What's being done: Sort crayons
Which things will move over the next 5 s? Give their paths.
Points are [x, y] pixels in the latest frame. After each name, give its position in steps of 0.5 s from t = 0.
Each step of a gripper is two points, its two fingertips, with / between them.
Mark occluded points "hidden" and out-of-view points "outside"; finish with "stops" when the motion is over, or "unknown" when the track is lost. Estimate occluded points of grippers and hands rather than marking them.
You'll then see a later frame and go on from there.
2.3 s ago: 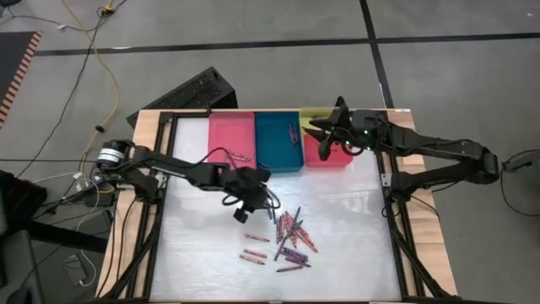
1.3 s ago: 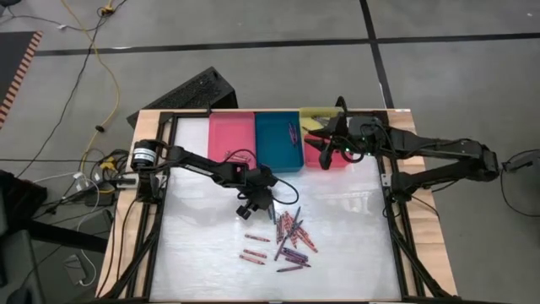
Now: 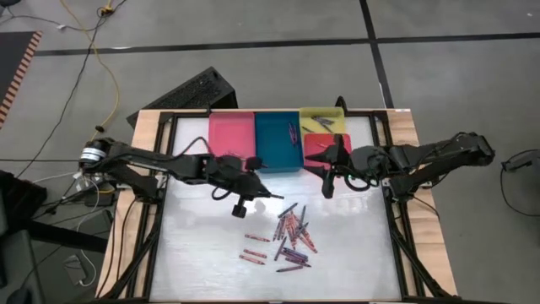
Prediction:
gray crayon: [273, 196] [265, 186] [249, 176] [248, 176] [248, 176] [248, 175] [248, 175] [256, 166] [302, 138] hidden hidden
gray crayon: [302, 217] [309, 219] [318, 222] [323, 223] [327, 223] stops
robot's left gripper: [270, 194]/[270, 194] [275, 189]/[275, 189] [254, 174]/[254, 174] [248, 176]/[248, 176] [250, 175]/[250, 176] [250, 175]/[250, 175] [250, 175]/[250, 175] [250, 167]/[253, 177] [247, 166]/[251, 178] [247, 168]/[251, 179] [246, 171]/[250, 182]
robot's right gripper: [303, 168]/[305, 159] [287, 185]/[288, 176] [280, 181]/[282, 172] [260, 179]/[261, 169] [254, 185]/[255, 169] [245, 184]/[247, 170] [246, 174]/[246, 173] [254, 164]/[254, 163] [295, 129]/[295, 129] [318, 112]/[318, 112] [317, 115]/[317, 115]

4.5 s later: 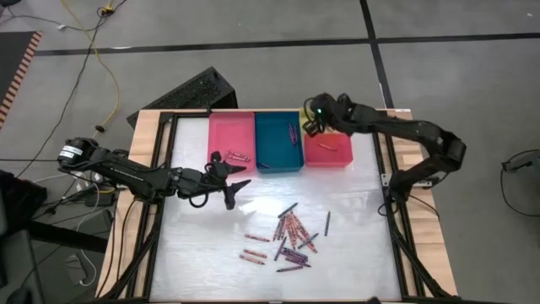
red crayon: [256, 238] [256, 238] [256, 238] [256, 238] [256, 238] [256, 238] [256, 238] [257, 237] [259, 231] [259, 209] [239, 184]
robot's left gripper: [247, 168]/[251, 179] [246, 171]/[250, 182] [245, 172]/[249, 183] [248, 179]/[250, 191] [247, 205]/[245, 218] [254, 224]/[251, 237] [258, 234]/[255, 246] [251, 231]/[249, 237] [249, 231]/[249, 232] [255, 210]/[255, 210] [236, 185]/[236, 186]
robot's right gripper: [318, 112]/[318, 112] [317, 115]/[317, 115] [317, 115]/[319, 114] [313, 116]/[315, 114] [307, 112]/[309, 110] [300, 126]/[302, 124] [299, 129]/[300, 127] [299, 129]/[300, 127] [298, 129]/[300, 127] [288, 140]/[289, 137] [280, 147]/[281, 144]

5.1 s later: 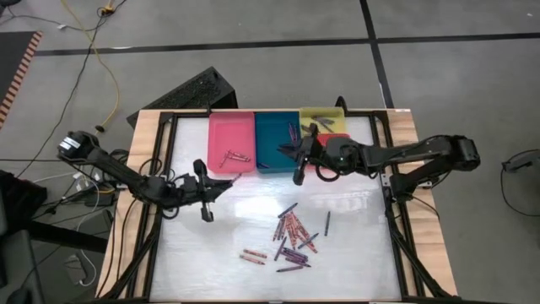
red crayon: [234, 180] [238, 182] [239, 182] [240, 182] [243, 179] [258, 165] hidden hidden hidden hidden [320, 145]
robot's left gripper: [232, 183]/[232, 183] [237, 184]/[238, 185] [238, 184]/[238, 184] [238, 183]/[238, 184] [238, 184]/[238, 184] [235, 175]/[238, 182] [234, 175]/[239, 185] [234, 176]/[239, 186] [234, 177]/[239, 187] [241, 203]/[241, 214] [250, 238]/[247, 250]
robot's right gripper: [278, 149]/[279, 146] [254, 177]/[254, 171] [244, 187]/[245, 170] [242, 193]/[241, 177] [242, 183]/[242, 182] [248, 170]/[248, 169] [299, 145]/[299, 144] [320, 146]/[320, 145] [319, 147]/[321, 143] [315, 147]/[320, 141] [314, 153]/[318, 147]

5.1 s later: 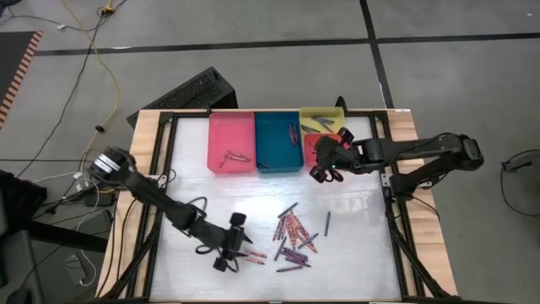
red crayon: [251, 259] [251, 259] [251, 259] [253, 255] [257, 247] [263, 241] [266, 241] [264, 241] [265, 243] [269, 243] [272, 239]
orange crayon: [255, 253] [254, 253] [254, 253] [256, 250] [261, 245] [270, 242] [273, 242] [273, 242] [272, 243] [274, 243] [279, 239]
gray crayon: [288, 210] [288, 210] [288, 210] [288, 210] [288, 210] [288, 210] [288, 210] [288, 210] [288, 210] [287, 208] [286, 199]
robot's left gripper: [253, 243]/[249, 255] [253, 247]/[249, 258] [255, 251]/[250, 261] [253, 244]/[249, 253] [256, 227]/[253, 237] [258, 224]/[255, 234] [265, 223]/[261, 232] [266, 225]/[261, 234] [266, 229]/[260, 238] [262, 235]/[261, 237] [261, 233]/[261, 234]

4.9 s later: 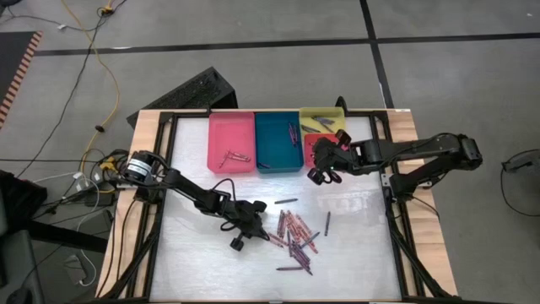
red crayon: [273, 241] [270, 228] [266, 211] [260, 200] [256, 198] [256, 198] [257, 196] [259, 194] [281, 177] hidden hidden
gray crayon: [286, 201] [284, 192] [283, 184] [282, 179] stops
robot's left gripper: [261, 234]/[261, 235] [262, 227]/[261, 228] [263, 209]/[263, 210] [254, 200]/[254, 200] [252, 200]/[252, 200] [252, 198]/[252, 198] [253, 197]/[253, 197] [253, 197]/[253, 198] [254, 186]/[255, 190] [253, 185]/[255, 193] [253, 188]/[255, 196]
robot's right gripper: [311, 155]/[315, 149] [304, 161]/[308, 155] [305, 176]/[310, 169] [288, 193]/[291, 185] [265, 207]/[267, 191] [262, 206]/[263, 189] [252, 206]/[252, 189] [252, 195]/[252, 194] [268, 171]/[268, 171] [318, 150]/[318, 150] [332, 147]/[333, 146]

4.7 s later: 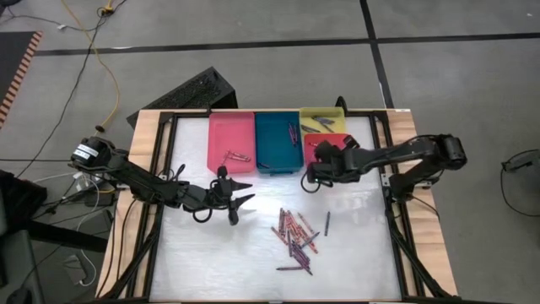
gray crayon: [282, 175] [282, 175] [282, 175] [282, 175] [282, 175] [282, 175] [280, 182] [276, 189] stops
robot's left gripper: [253, 185]/[255, 193] [253, 188]/[255, 196] [252, 189]/[254, 197] [252, 189]/[254, 197] [251, 188]/[253, 196] [250, 188]/[253, 196] [250, 188]/[253, 196] [251, 193]/[253, 201] [262, 201]/[262, 209] [273, 196]/[272, 203] [273, 184]/[271, 191]
robot's right gripper: [328, 148]/[328, 147] [328, 146]/[330, 143] [302, 159]/[304, 156] [292, 173]/[292, 173] [286, 170]/[286, 170] [285, 170]/[285, 170] [286, 174]/[286, 174] [278, 185]/[278, 185] [281, 200]/[281, 200] [290, 211]/[290, 211] [292, 210]/[292, 210]

